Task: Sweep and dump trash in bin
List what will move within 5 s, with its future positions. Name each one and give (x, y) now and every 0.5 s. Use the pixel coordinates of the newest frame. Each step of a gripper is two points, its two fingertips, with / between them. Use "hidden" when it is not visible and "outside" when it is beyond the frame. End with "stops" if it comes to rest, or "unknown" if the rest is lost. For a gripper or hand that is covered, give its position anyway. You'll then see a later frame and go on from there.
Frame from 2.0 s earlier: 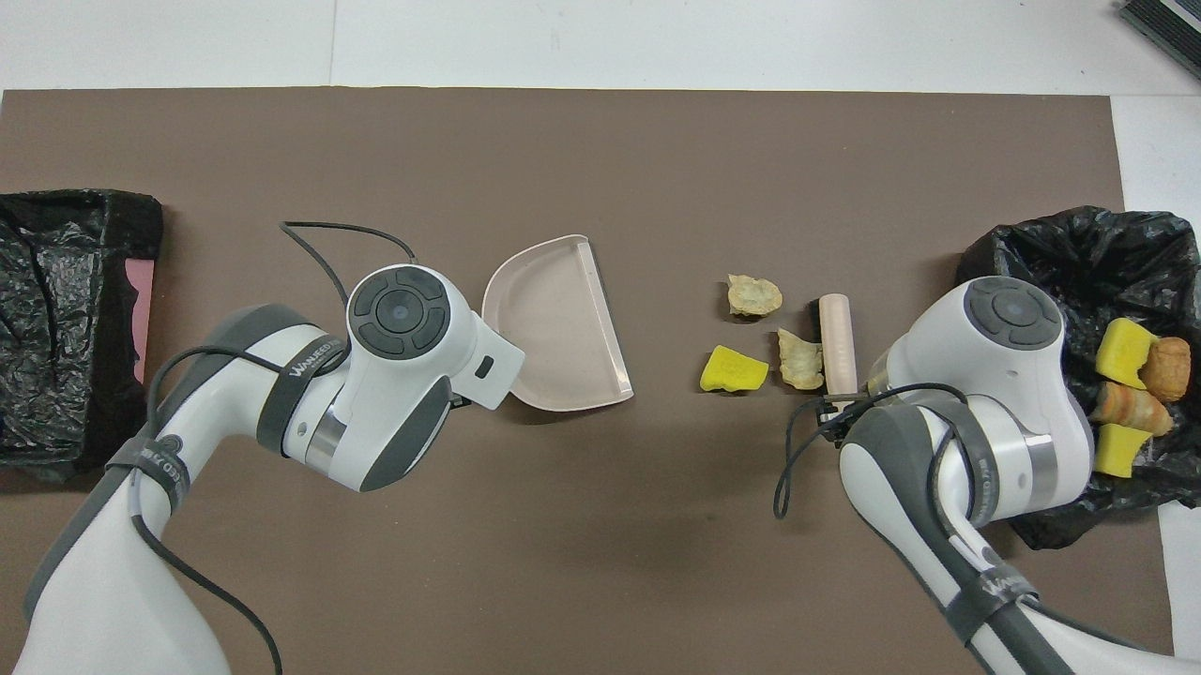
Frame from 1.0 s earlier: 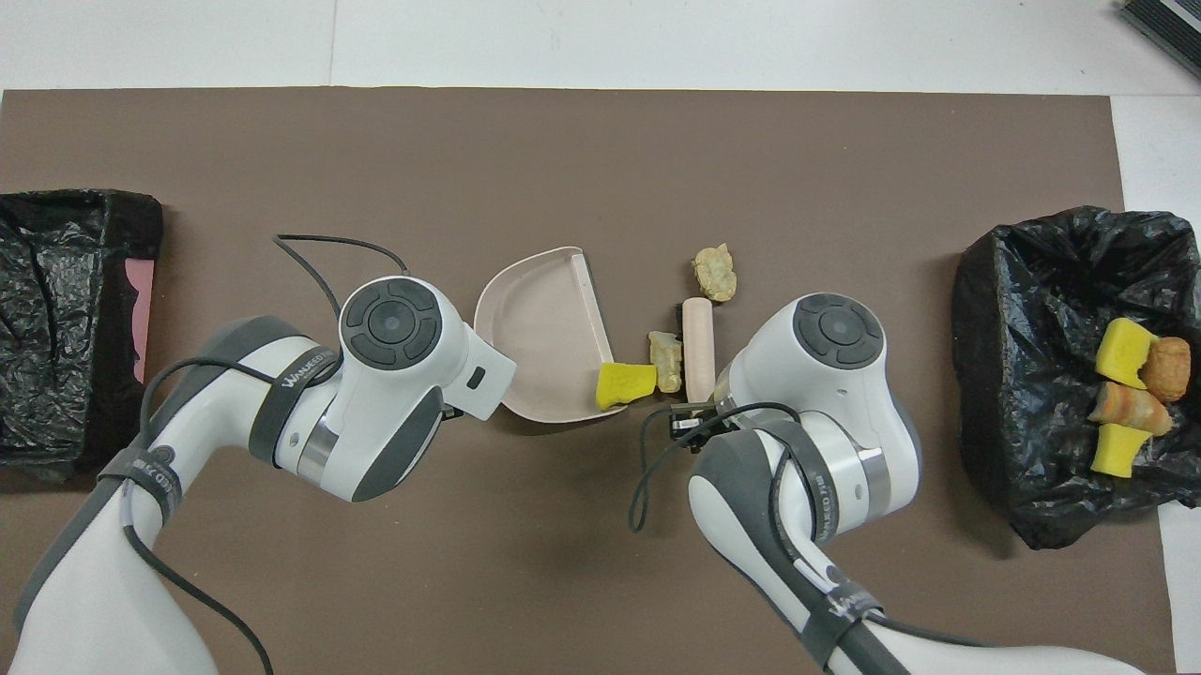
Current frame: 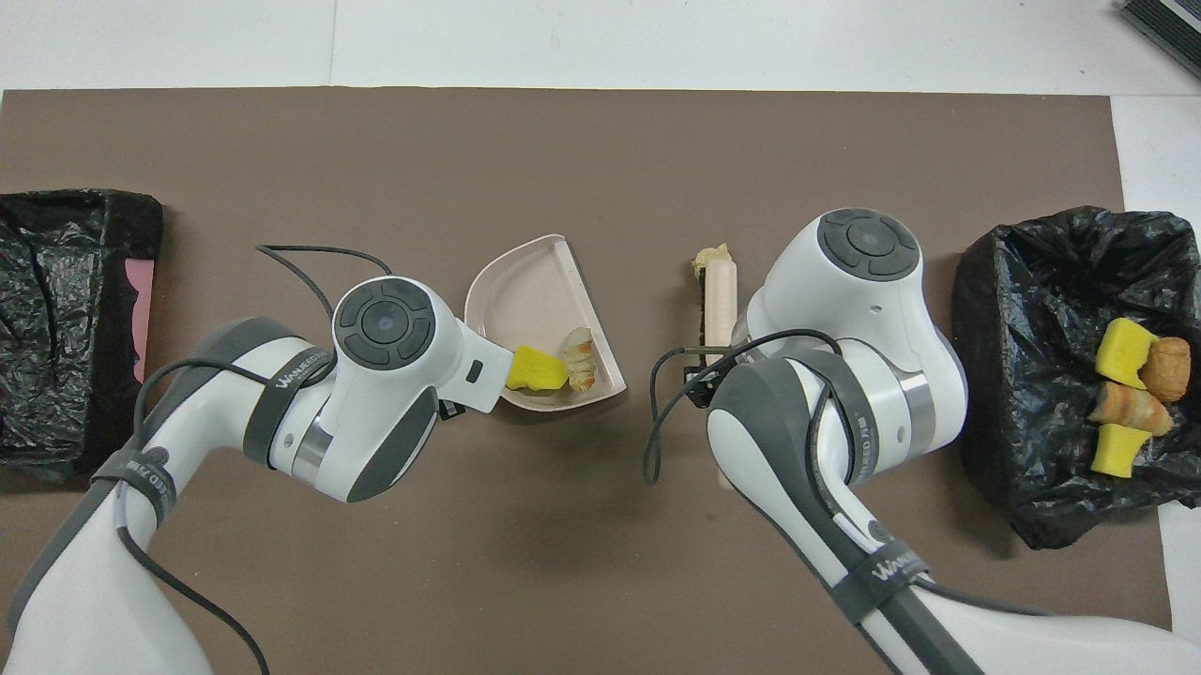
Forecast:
beige dustpan: (524, 330) (518, 321) (518, 321) (518, 321) (500, 322) (387, 307) (207, 285) (71, 307) hidden hidden hidden
beige hand brush: (723, 373) (796, 340) (714, 364) (629, 390) (646, 378) (656, 397) (598, 459) (562, 505) (542, 529) stops
yellow sponge piece: (537, 367) (531, 359) (523, 358) (501, 345) (472, 324) (362, 312) (223, 291) hidden hidden hidden hidden
pale bread scrap: (580, 358) (573, 342) (568, 348) (549, 363) (512, 365) (400, 356) (270, 336) hidden hidden hidden (22, 328)
bread scrap with striped crust: (713, 272) (713, 272) (661, 293) (566, 326) (533, 331) (431, 322) (306, 294) hidden hidden hidden (2, 366)
robot's left gripper: (445, 376)/(437, 354) (441, 373)/(430, 352) (441, 374)/(430, 353) (441, 374)/(429, 353) (430, 371)/(421, 350) (321, 348)/(314, 323) (77, 346)/(63, 321) outside outside outside outside
robot's right gripper: (729, 413)/(710, 412) (818, 366)/(799, 368) (730, 386)/(713, 392) (631, 426)/(614, 433) (672, 396)/(656, 401) (685, 410)/(667, 413) (607, 505)/(587, 507) (555, 566)/(536, 567) (584, 546)/(526, 548) (641, 476)/(561, 473) (774, 378)/(687, 387)

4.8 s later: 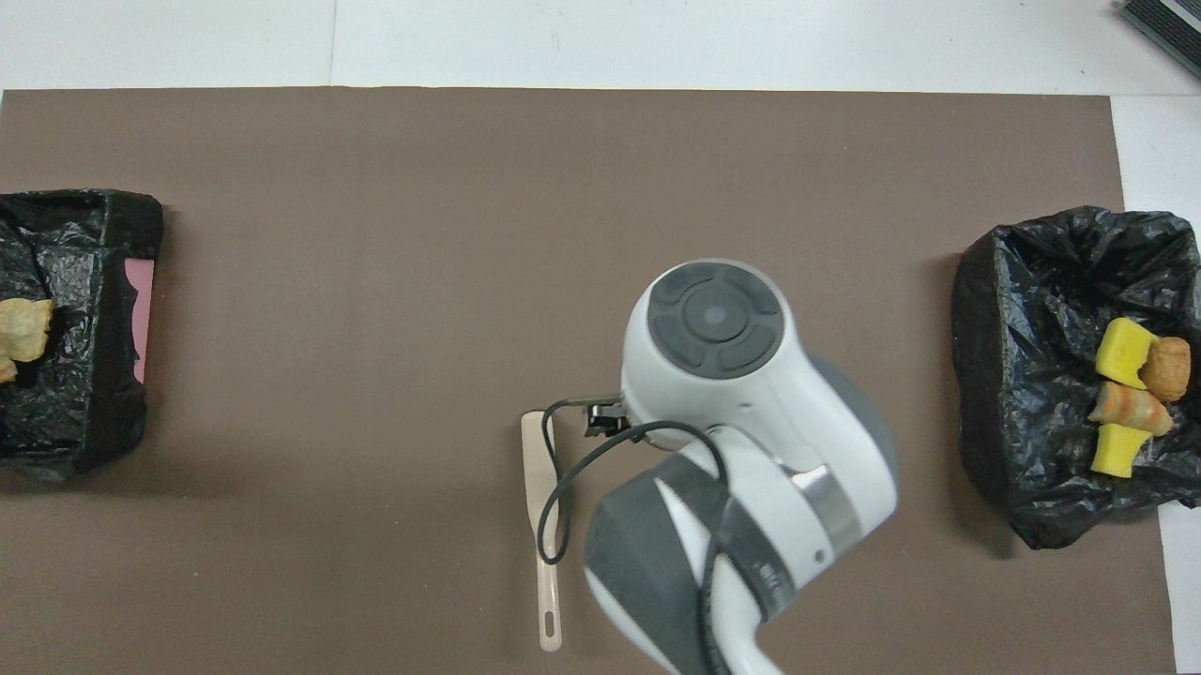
beige dustpan: hidden (0, 281) (89, 257) (293, 224) (438, 214) (492, 212) (520, 221) (532, 231) stops
robot's left gripper: outside outside outside (242, 303)/(218, 288) (418, 296)/(393, 289) (489, 282)/(464, 280) (533, 284)/(509, 284) (540, 297)/(516, 296) (547, 293)/(479, 291) (420, 264)/(340, 260) (185, 268)/(89, 257)
robot's right gripper: (707, 426)/(622, 428) (842, 337)/(756, 351) (998, 305)/(906, 317) (1058, 305)/(963, 309) (1119, 310)/(1019, 309) (1116, 310)/(1017, 309) (1105, 307)/(1004, 308) (1131, 308)/(1028, 306) stops

